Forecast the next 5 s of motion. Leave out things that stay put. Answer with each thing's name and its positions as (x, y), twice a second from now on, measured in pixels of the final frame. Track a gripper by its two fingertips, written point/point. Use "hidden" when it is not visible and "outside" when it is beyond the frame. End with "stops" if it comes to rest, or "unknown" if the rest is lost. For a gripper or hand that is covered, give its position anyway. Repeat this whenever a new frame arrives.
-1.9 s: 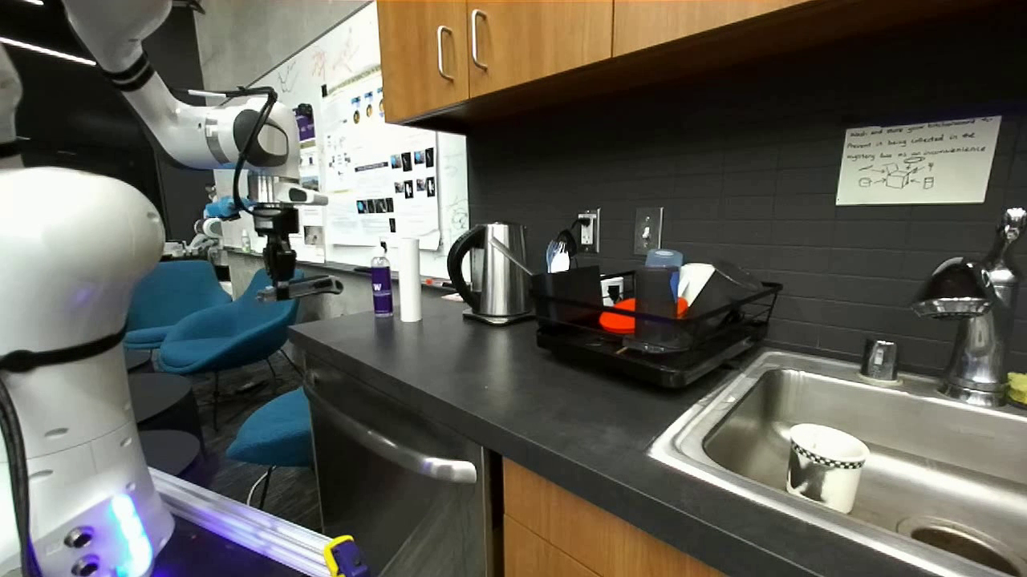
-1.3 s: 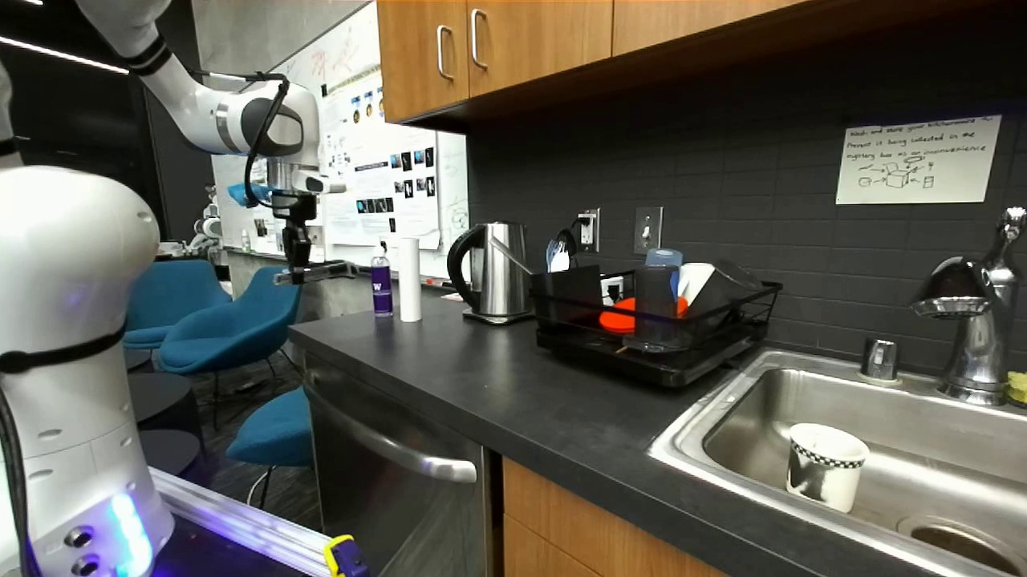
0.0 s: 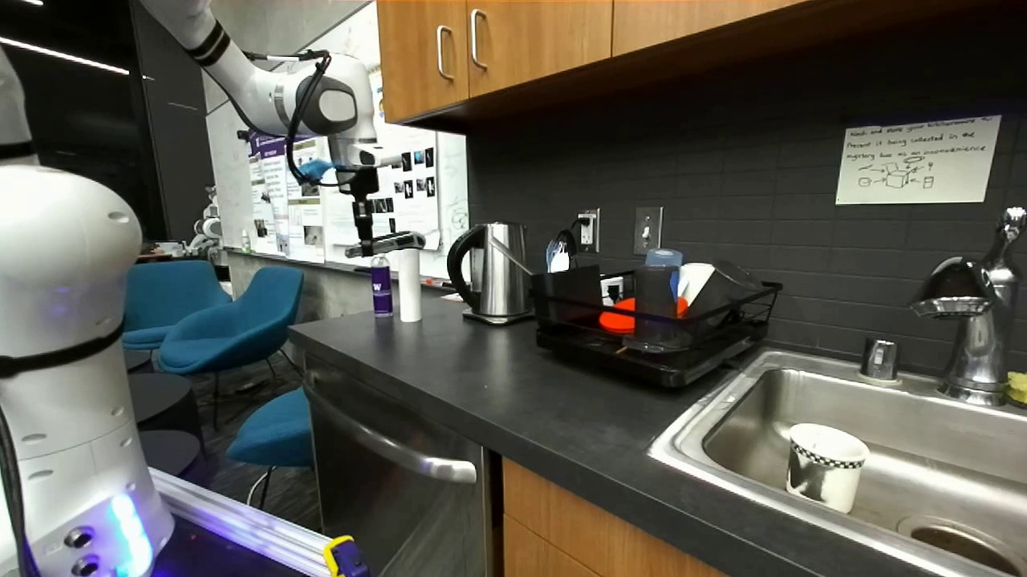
black-handled metal utensil: (385, 244) (408, 244) (418, 244) (421, 244) (425, 246) (438, 242) (444, 236) (450, 225) (472, 215) (488, 216) (497, 229)
gripper: (368, 257)/(367, 255) (394, 257)/(394, 254) (403, 258)/(402, 256) (405, 258)/(405, 256) (405, 260)/(405, 258) (421, 255)/(423, 252) (419, 240)/(422, 237) (430, 226)/(434, 222) (450, 216)/(453, 212) (466, 218)/(470, 214) (470, 227)/(475, 224)

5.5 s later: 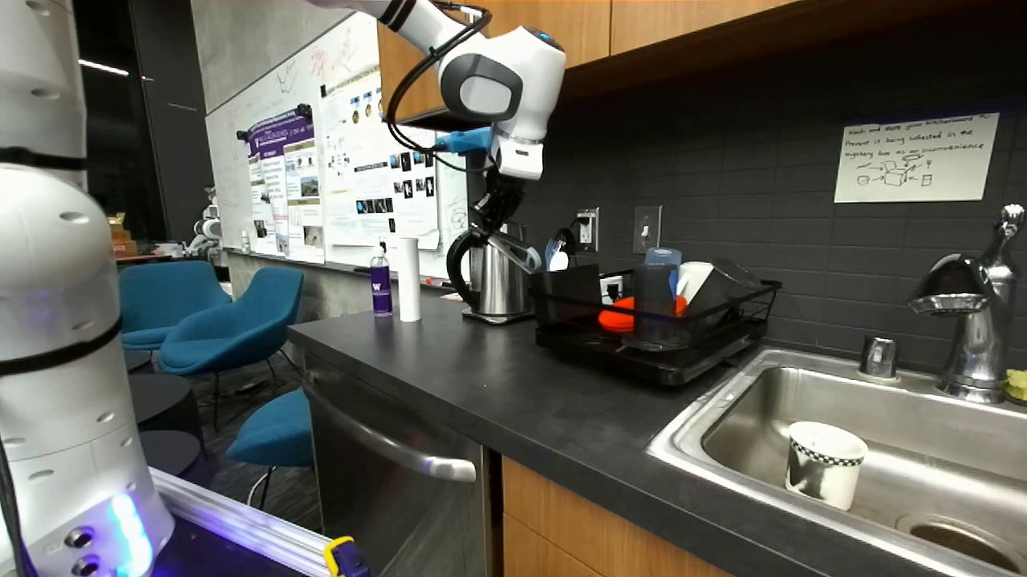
black-handled metal utensil: (505, 244) (511, 275) (512, 305) (488, 330) (480, 338) stops
gripper: (483, 244)/(488, 241) (497, 243)/(503, 241) (496, 248)/(510, 241) (485, 247)/(513, 233) (471, 243)/(485, 224) (453, 240)/(451, 222) (438, 252)/(420, 240) (457, 267)/(425, 262) (478, 275)/(440, 277) (492, 294)/(452, 298) (495, 315)/(453, 319)

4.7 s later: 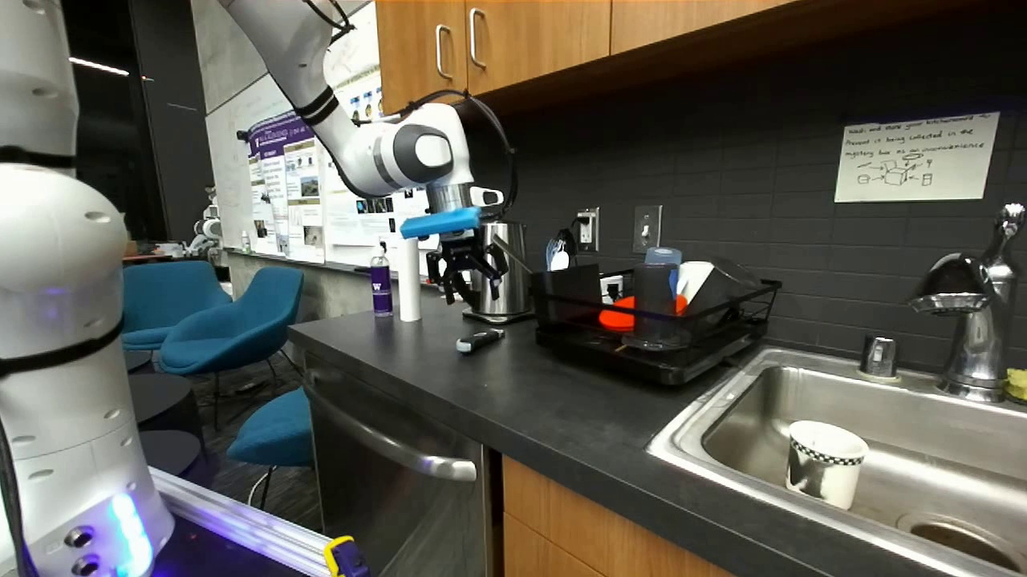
black-handled metal utensil: (480, 338) (480, 338) (480, 338) (480, 338) (480, 338) (480, 338) (479, 338) (477, 330) (473, 304) (467, 277) (466, 250)
gripper: (494, 300)/(453, 304) (496, 322)/(454, 326) (494, 336)/(451, 339) (485, 352)/(442, 353) (476, 356)/(434, 354) (486, 345)/(447, 346) (477, 351)/(458, 351) (472, 346)/(454, 345) (471, 314)/(453, 313) (457, 290)/(439, 289) (459, 260)/(442, 260)

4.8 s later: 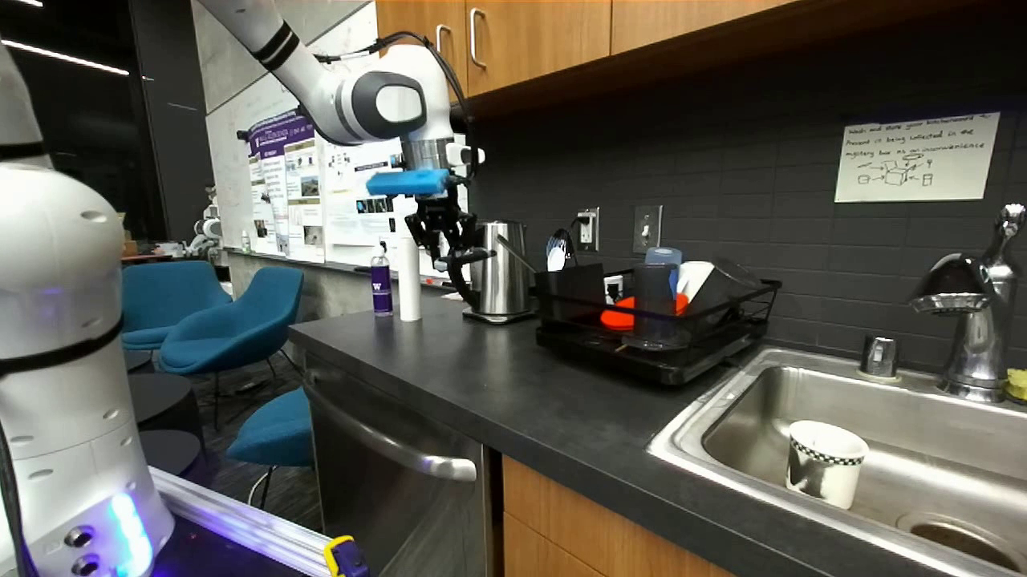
black-handled metal utensil: (465, 260) (469, 238) (479, 228) (485, 224) (476, 238) (474, 238) (483, 223) (478, 224) (480, 219) (484, 212) (493, 210)
gripper: (456, 271)/(439, 270) (462, 249)/(446, 250) (470, 240)/(456, 242) (474, 231)/(460, 236) (460, 250)/(447, 253) (449, 249)/(441, 245) (457, 230)/(451, 223) (449, 230)/(448, 220) (443, 218)/(446, 206) (448, 209)/(454, 196) (465, 207)/(474, 196)

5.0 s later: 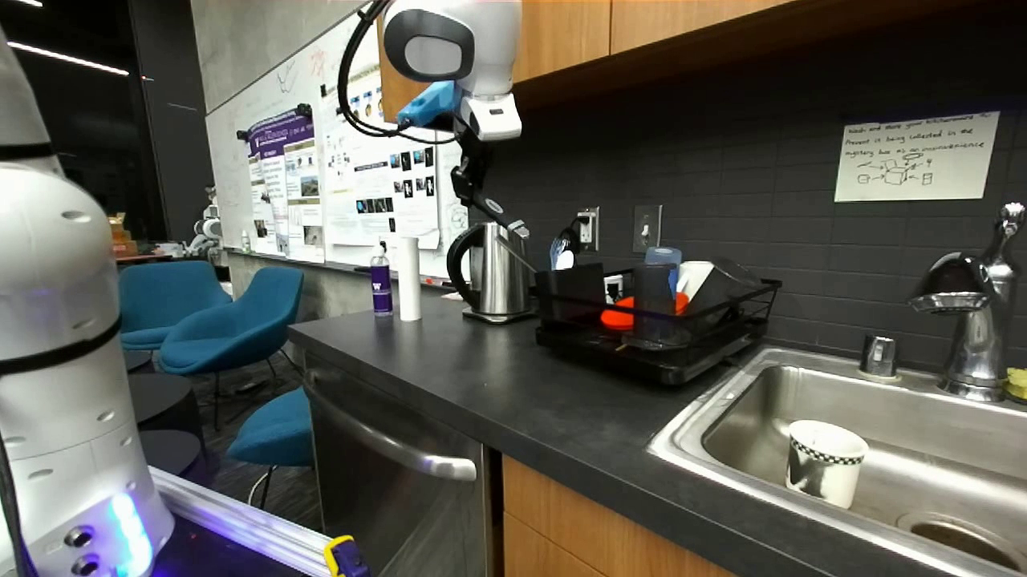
black-handled metal utensil: (493, 210) (511, 231) (526, 247) (536, 256) (541, 259) stops
gripper: (465, 207)/(474, 196) (486, 226)/(496, 215) (504, 236)/(516, 225) (514, 241)/(528, 231) (518, 244)/(538, 230) (515, 246)/(548, 222) (516, 246)/(549, 223) (514, 249)/(547, 226) (521, 231)/(551, 206) (521, 212)/(544, 186) (519, 197)/(531, 174)

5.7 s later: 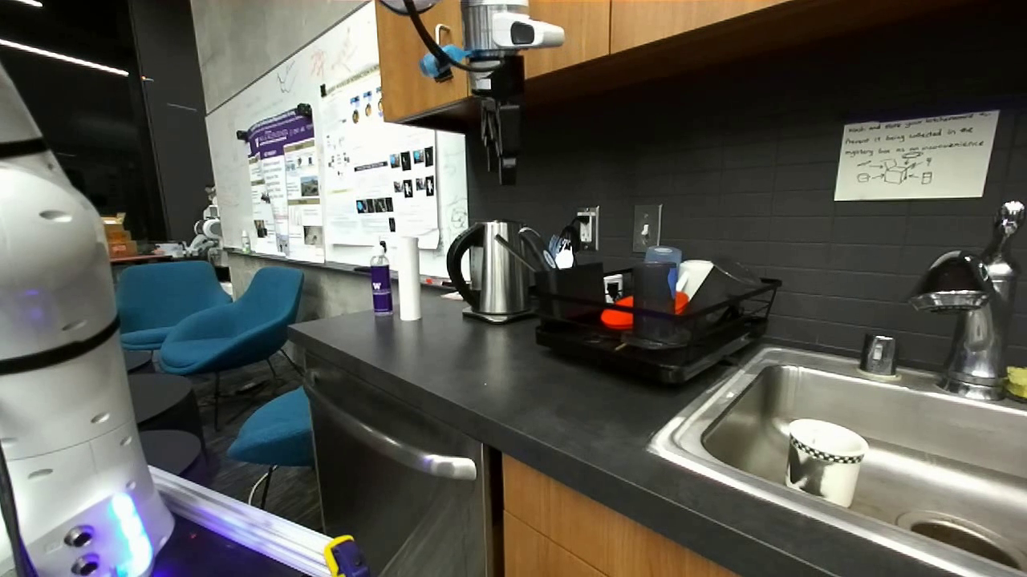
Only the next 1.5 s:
gripper: (507, 186)/(494, 175) (489, 190)/(461, 184) (430, 210)/(395, 206) (375, 235)/(335, 231)

